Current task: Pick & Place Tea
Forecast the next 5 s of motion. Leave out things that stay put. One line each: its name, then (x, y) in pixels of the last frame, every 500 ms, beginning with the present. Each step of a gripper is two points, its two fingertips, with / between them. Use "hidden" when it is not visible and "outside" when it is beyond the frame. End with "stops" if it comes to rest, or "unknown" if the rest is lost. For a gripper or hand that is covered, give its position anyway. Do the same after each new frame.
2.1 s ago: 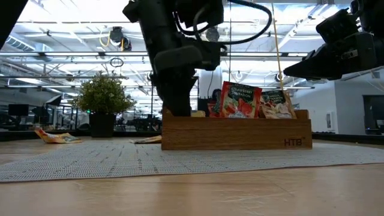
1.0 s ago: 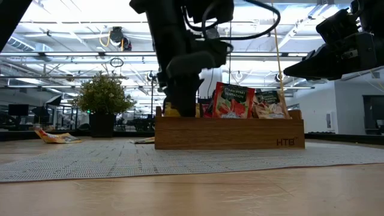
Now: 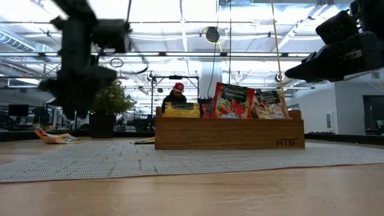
orange tea packet: (57, 137) (50, 138) (46, 137) (83, 112) (161, 76) (196, 78) (193, 97) (189, 116) (189, 117) stops
robot's left gripper: (74, 122)/(84, 121) (36, 142)/(54, 143) (33, 151)/(49, 151) (68, 141)/(68, 141) (162, 57)/(162, 57) (196, 69)/(196, 69) (193, 86)/(195, 86) (192, 88)/(207, 85) (200, 72)/(210, 66) (190, 99)/(199, 98) (191, 103)/(198, 102)

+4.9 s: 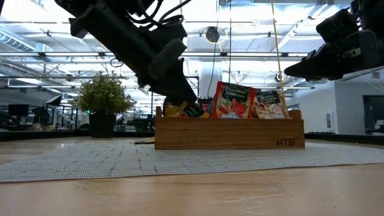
orange tea packet: (187, 119) (186, 119) (193, 115) (192, 108) (181, 95) (185, 118) stops
robot's left gripper: (192, 101)/(199, 100) (193, 105)/(199, 104) (198, 104)/(198, 104) (196, 85)/(196, 85) (177, 75)/(177, 75) (181, 100)/(182, 100) (175, 96)/(184, 96) (153, 72)/(165, 69) (155, 116)/(166, 112) (141, 149)/(152, 149) (128, 151)/(136, 152)

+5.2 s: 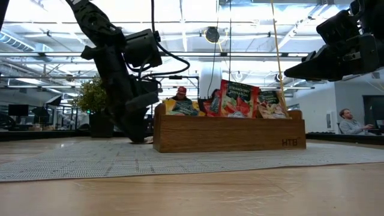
orange mango tea packet: (147, 141) (139, 141) (137, 141) (134, 140) (132, 140) (137, 123) (176, 75) (183, 97) (191, 109) (192, 112) (192, 113)
robot's left gripper: (128, 152)/(133, 153) (134, 141)/(134, 141) (154, 111)/(158, 112) (138, 143)/(149, 147) (134, 148)/(146, 150) (128, 136)/(129, 136) (188, 71)/(188, 71) (192, 97)/(193, 97) (189, 97)/(197, 94) (197, 89)/(205, 83) (209, 92)/(209, 92)

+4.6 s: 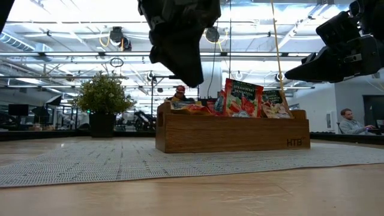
robot's left gripper: (198, 88)/(203, 85) (208, 98)/(208, 98) (201, 125)/(202, 125) (210, 90)/(211, 89) (175, 29)/(177, 27) (127, 51)/(126, 48) (92, 42)/(87, 38) (84, 28)/(79, 25) (100, 43)/(97, 40) stops
robot's right gripper: (286, 75)/(285, 75) (286, 75)/(285, 75) (286, 75)/(285, 76) (286, 75)/(285, 76) (288, 70)/(287, 71) (293, 68)/(293, 69) (305, 50)/(305, 51) (311, 49)/(311, 49) (308, 51)/(308, 51) stops

